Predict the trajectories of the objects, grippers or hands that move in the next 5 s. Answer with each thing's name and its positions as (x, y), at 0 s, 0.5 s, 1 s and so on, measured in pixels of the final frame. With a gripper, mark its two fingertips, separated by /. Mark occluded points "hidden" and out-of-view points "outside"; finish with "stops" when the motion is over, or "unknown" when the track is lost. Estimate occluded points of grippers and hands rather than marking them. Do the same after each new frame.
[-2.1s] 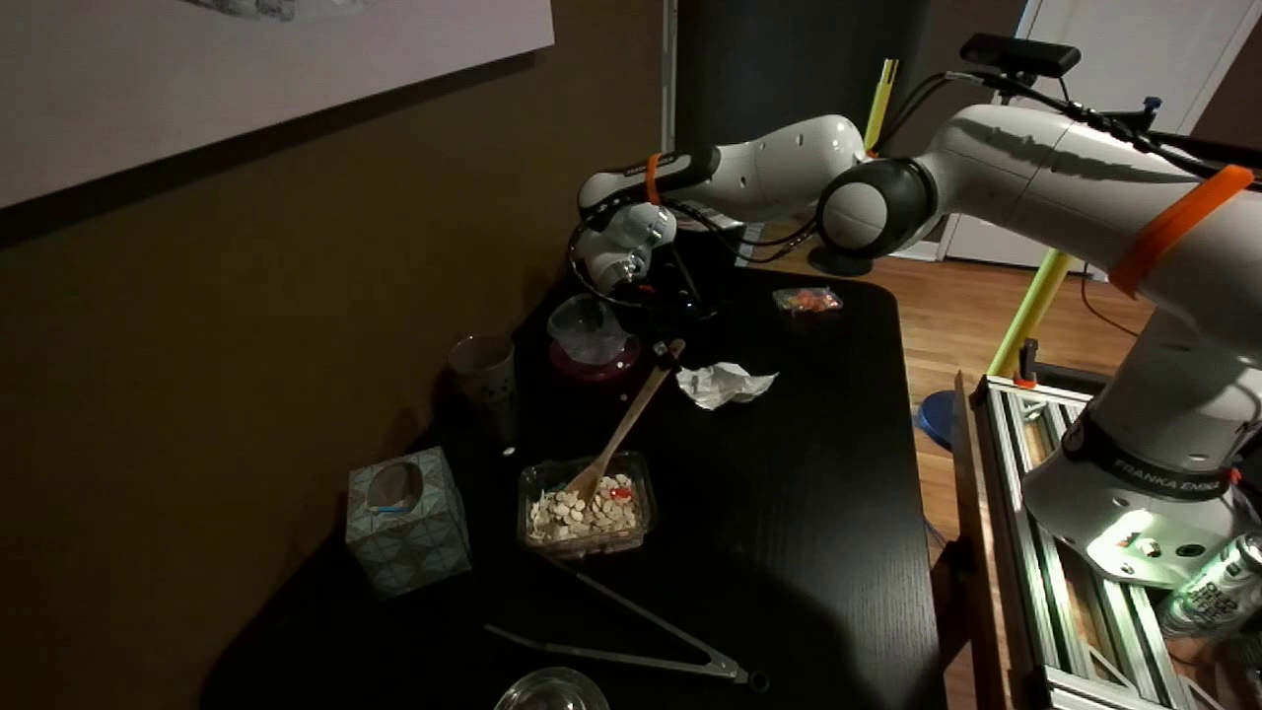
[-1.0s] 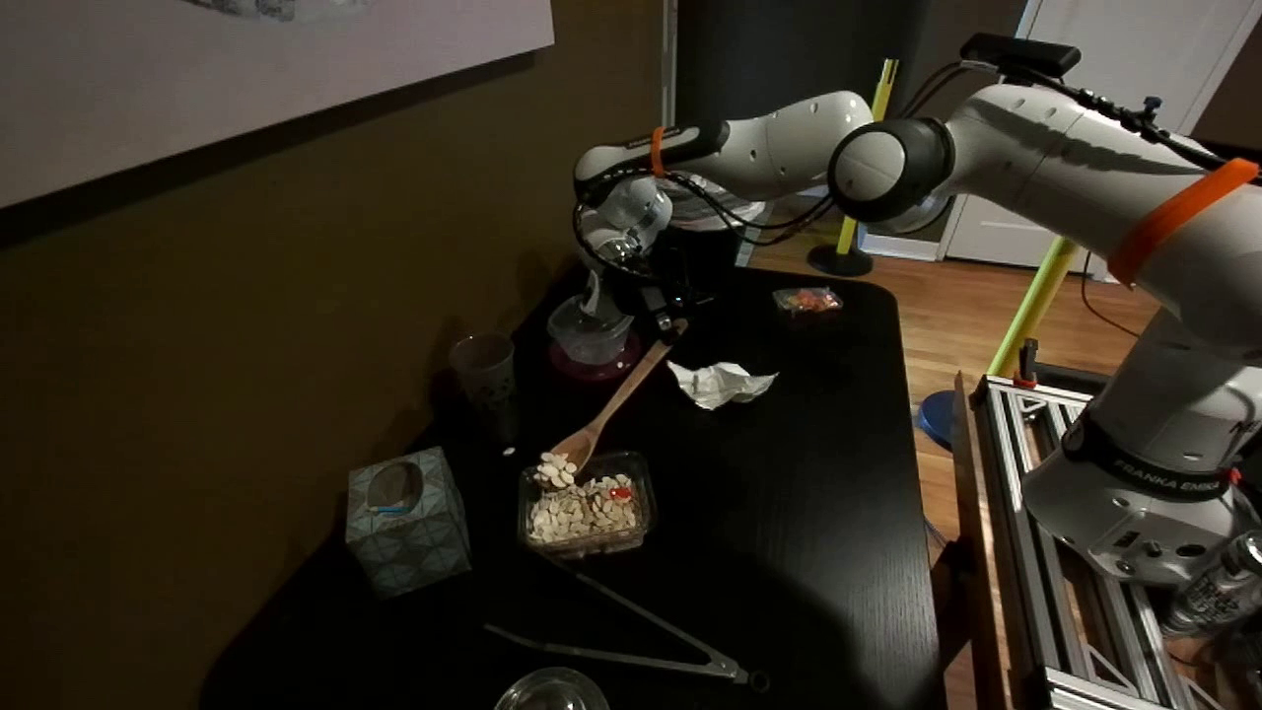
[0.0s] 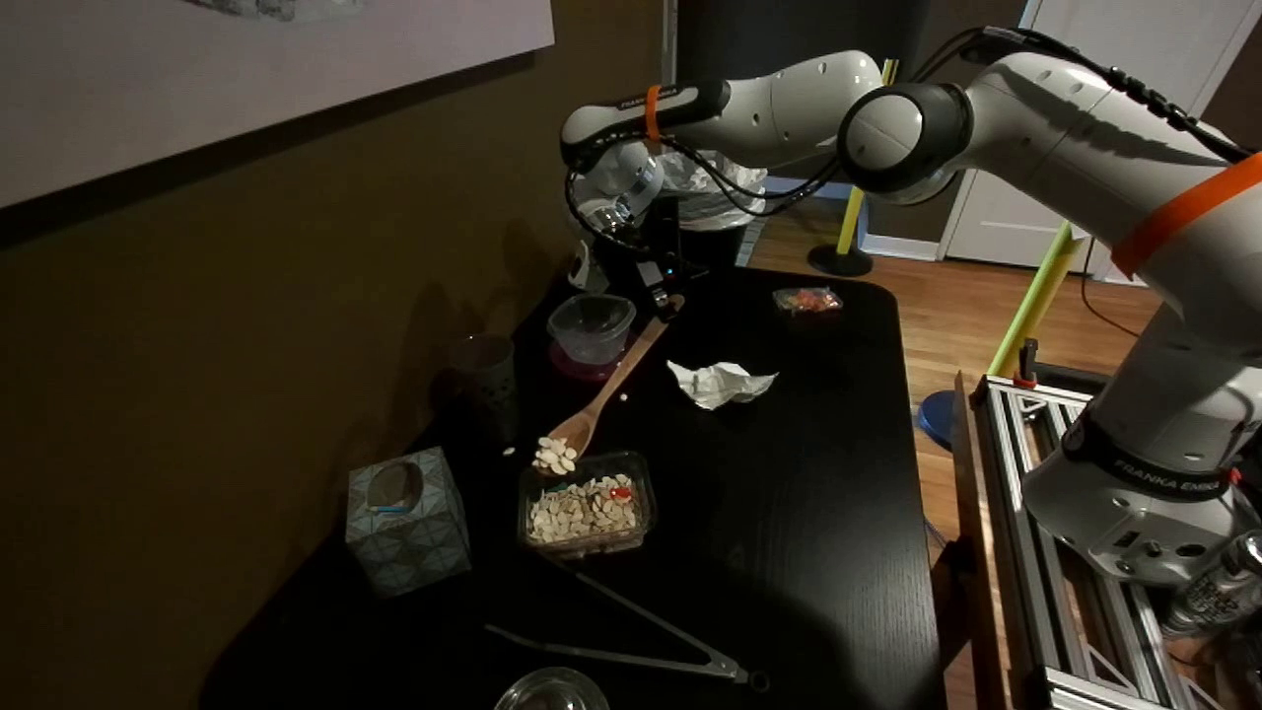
wooden spoon: (603, 394) (602, 399) (596, 413) (597, 436) (627, 493) (670, 535) (658, 547) (638, 551) (630, 566) (626, 577) (625, 582)
spoonful of white seeds: (554, 456) (552, 461) (544, 477) (545, 504) (584, 572) (638, 622) (617, 634) (585, 640) (568, 657) (561, 668) (556, 674)
gripper: (676, 329)/(675, 323) (676, 329)/(675, 323) (675, 330)/(675, 324) (668, 368)/(667, 362) (698, 409)/(697, 404) (729, 431)/(728, 425) (727, 442)/(727, 436) (719, 457)/(719, 452) (714, 474)/(714, 469) (717, 485)/(718, 481) (715, 492)/(717, 489)

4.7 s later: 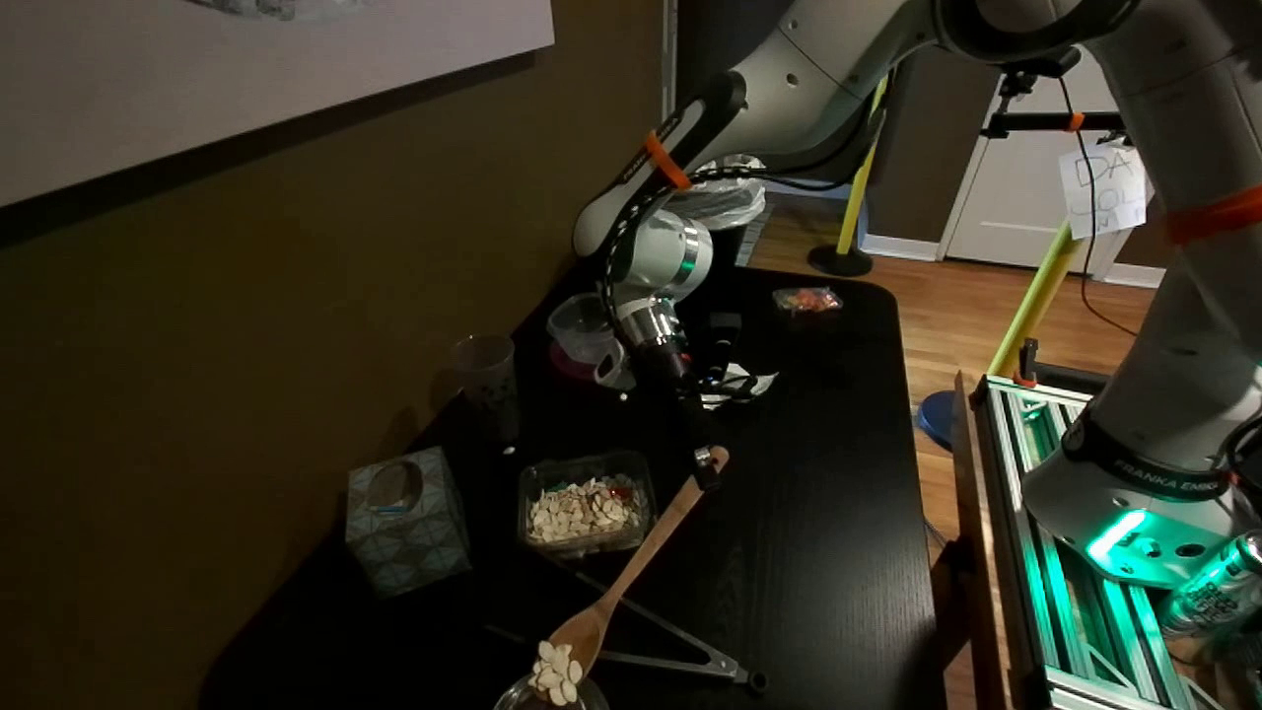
wooden spoon: (625, 582) (625, 582) (610, 594) (605, 604) (605, 605) (587, 606) (569, 609) (575, 541) (556, 449) (559, 439) (572, 458)
spoonful of white seeds: (556, 673) (556, 674) (539, 682) (536, 691) (544, 694) hidden hidden hidden hidden hidden hidden
gripper: (714, 490)/(716, 487) (715, 491)/(717, 488) (701, 504)/(703, 502) (696, 519)/(699, 518) (694, 518)/(699, 518) (674, 521)/(680, 522) (663, 529)/(669, 530) (690, 491)/(695, 489) (651, 403)/(652, 399) (662, 415)/(663, 411) (666, 418)/(668, 414)

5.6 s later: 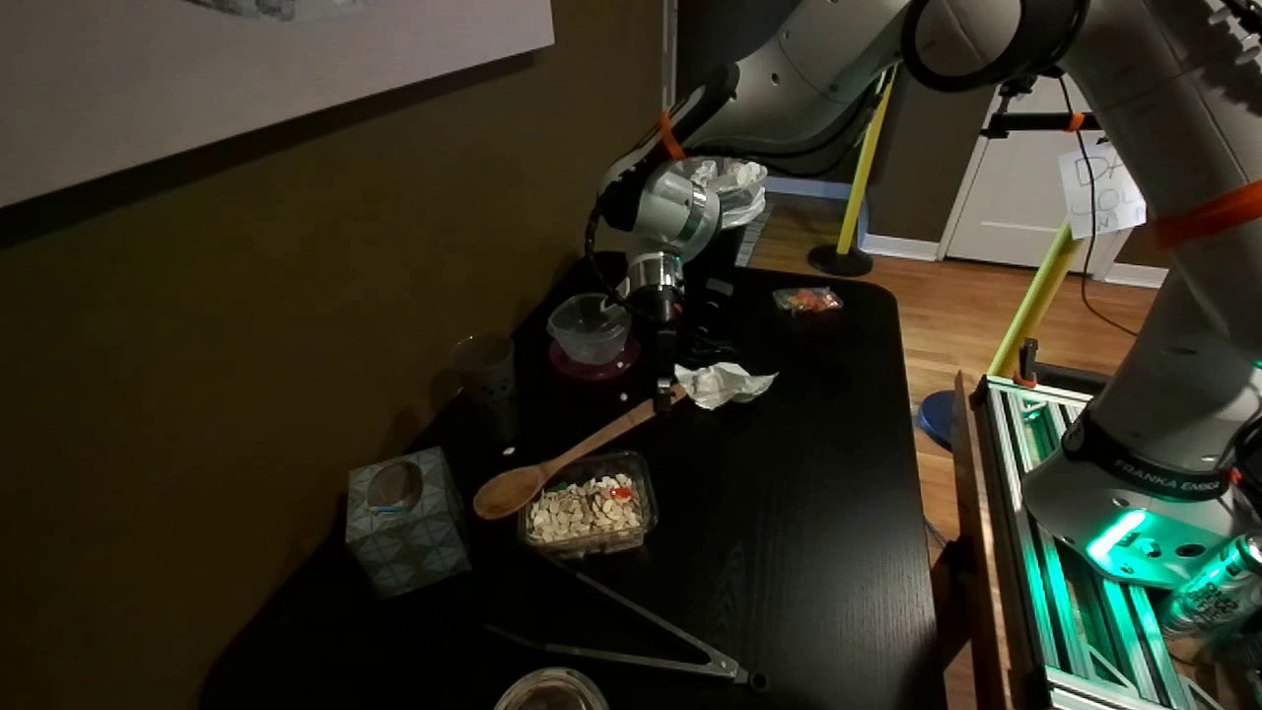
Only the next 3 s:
wooden spoon: (572, 458) (579, 460) (580, 471) (567, 486) (560, 488) (558, 492) (558, 503)
gripper: (666, 417)/(667, 414) (666, 417)/(668, 413) (673, 424)/(675, 421) (654, 443)/(655, 441) (646, 444)/(647, 442) stops

